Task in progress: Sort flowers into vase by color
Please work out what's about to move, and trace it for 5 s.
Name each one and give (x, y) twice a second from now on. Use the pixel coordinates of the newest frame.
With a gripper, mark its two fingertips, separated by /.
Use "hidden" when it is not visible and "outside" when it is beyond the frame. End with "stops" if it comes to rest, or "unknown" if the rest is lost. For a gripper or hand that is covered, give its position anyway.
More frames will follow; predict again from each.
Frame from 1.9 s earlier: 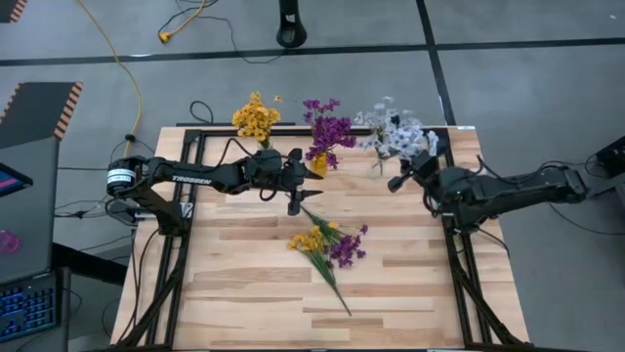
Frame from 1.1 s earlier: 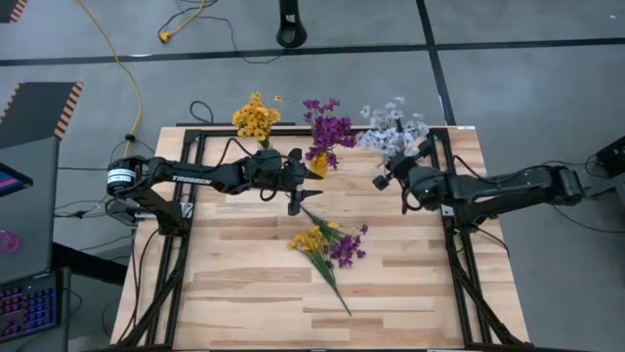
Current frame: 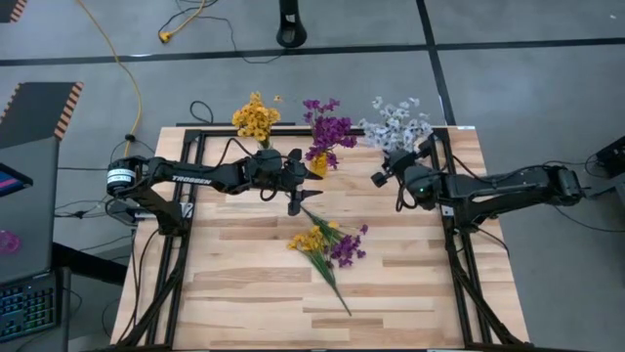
robot's left gripper: (322, 179)/(322, 191) (322, 179)/(322, 191) (322, 179)/(322, 191) (322, 179)/(322, 191) (323, 185)/(323, 197) (319, 203)/(318, 215) (312, 229)/(311, 242) (304, 248)/(305, 261) stops
robot's right gripper: (382, 146)/(390, 141) (379, 148)/(392, 141) (383, 160)/(395, 152) (384, 169)/(393, 160) (382, 184)/(389, 174) (379, 209)/(384, 198) (357, 252)/(361, 240) (343, 289)/(348, 277) (336, 294)/(340, 285) (329, 284)/(334, 276) (330, 283)/(334, 275)

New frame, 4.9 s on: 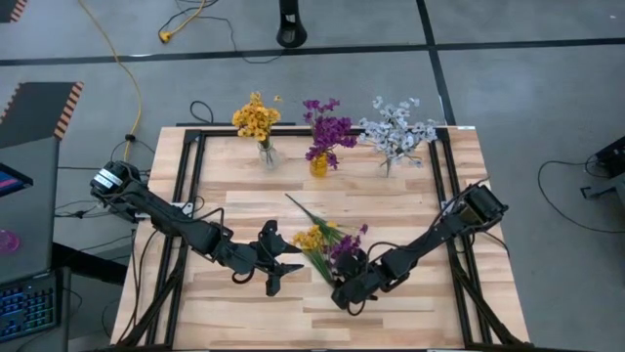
yellow flower sprig: (316, 255) (316, 254) (312, 255) (307, 255) (293, 255) (290, 216) (282, 196) (273, 181) stops
robot's left gripper: (302, 252)/(303, 265) (302, 252)/(303, 265) (302, 252)/(303, 265) (303, 252)/(304, 265) (288, 240)/(288, 254) (266, 227)/(268, 241) (265, 213)/(270, 224) (265, 198)/(272, 208) (277, 206)/(282, 217) (278, 193)/(286, 209) (282, 186)/(290, 201)
robot's right gripper: (329, 283)/(334, 275) (329, 283)/(334, 274) (323, 283)/(328, 275) (322, 277)/(323, 275) (316, 274)/(316, 274) (311, 237)/(312, 236) (301, 211)/(301, 210) (299, 204)/(299, 203) stops

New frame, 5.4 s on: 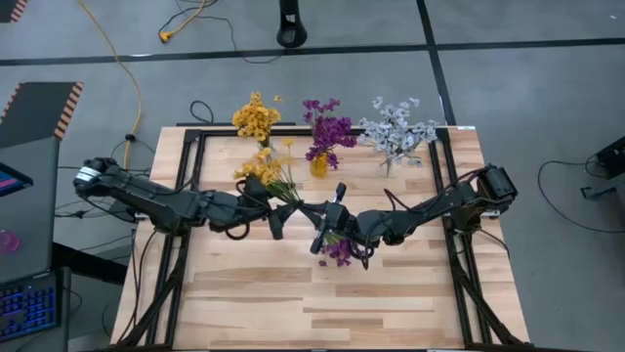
yellow flower sprig: (272, 179) (272, 177) (260, 173) (248, 168) (238, 148) (235, 137) (232, 135) (228, 133) (225, 131) (229, 127) (230, 125)
robot's left gripper: (294, 185)/(302, 200) (296, 186)/(300, 194) (298, 189)/(298, 190) (282, 175)/(283, 175) (261, 148)/(261, 148) (258, 134)/(259, 135) (256, 132)/(257, 132) (256, 133)/(257, 133) (246, 127)/(246, 128) stops

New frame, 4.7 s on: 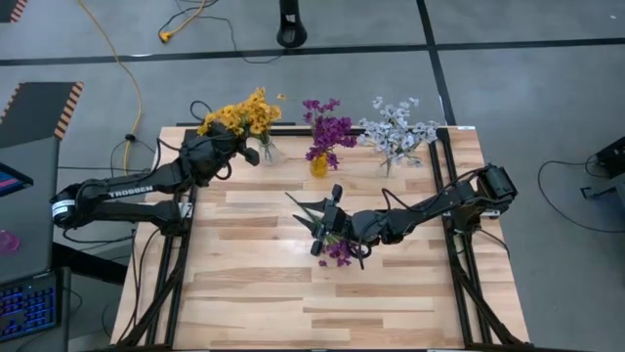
yellow flower sprig: (230, 125) (230, 124) (229, 123) (231, 123) (236, 122) (244, 121) (248, 121) (250, 120) (251, 121) (255, 122) (258, 123)
robot's left gripper: (251, 123)/(251, 123) (248, 124)/(248, 124) (244, 126)/(245, 126) (247, 125)/(247, 125) (250, 126)/(251, 126) (259, 128)/(259, 128) (259, 130)/(259, 130) (259, 129)/(260, 129) (257, 127)/(262, 130) stops

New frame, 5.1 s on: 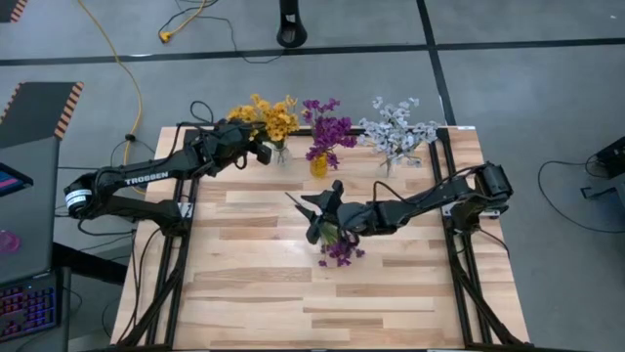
robot's left gripper: (259, 128)/(266, 132) (262, 130)/(263, 131) (260, 131)/(260, 131) (262, 130)/(262, 130) (264, 132)/(264, 133) (265, 140)/(265, 140) (270, 143)/(271, 144) (263, 136)/(270, 143) (249, 131)/(258, 140) (242, 131)/(250, 141) (227, 136)/(234, 148)
robot's right gripper: (297, 206)/(302, 198) (296, 207)/(302, 198) (296, 207)/(302, 198) (296, 207)/(302, 198) (296, 207)/(302, 198) (296, 207)/(302, 198) (296, 207)/(302, 198) (296, 207)/(302, 198) (296, 207)/(302, 198) (296, 207)/(302, 199) (297, 221)/(302, 212)

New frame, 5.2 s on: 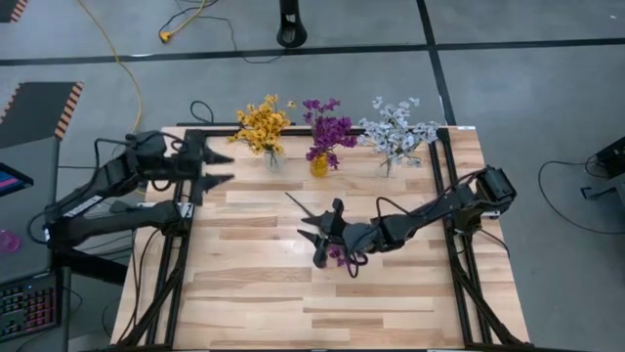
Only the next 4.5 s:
robot's left gripper: (233, 158)/(234, 171) (263, 197)/(259, 211) (302, 221)/(298, 236) (324, 233)/(318, 245) (325, 226)/(319, 236) (325, 220)/(318, 230) (327, 220)/(319, 229) (328, 221)/(320, 230) (326, 224)/(322, 229) (327, 226)/(326, 226)
robot's right gripper: (298, 229)/(303, 219) (312, 241)/(315, 229) (346, 245)/(348, 233) (357, 241)/(360, 230) stops

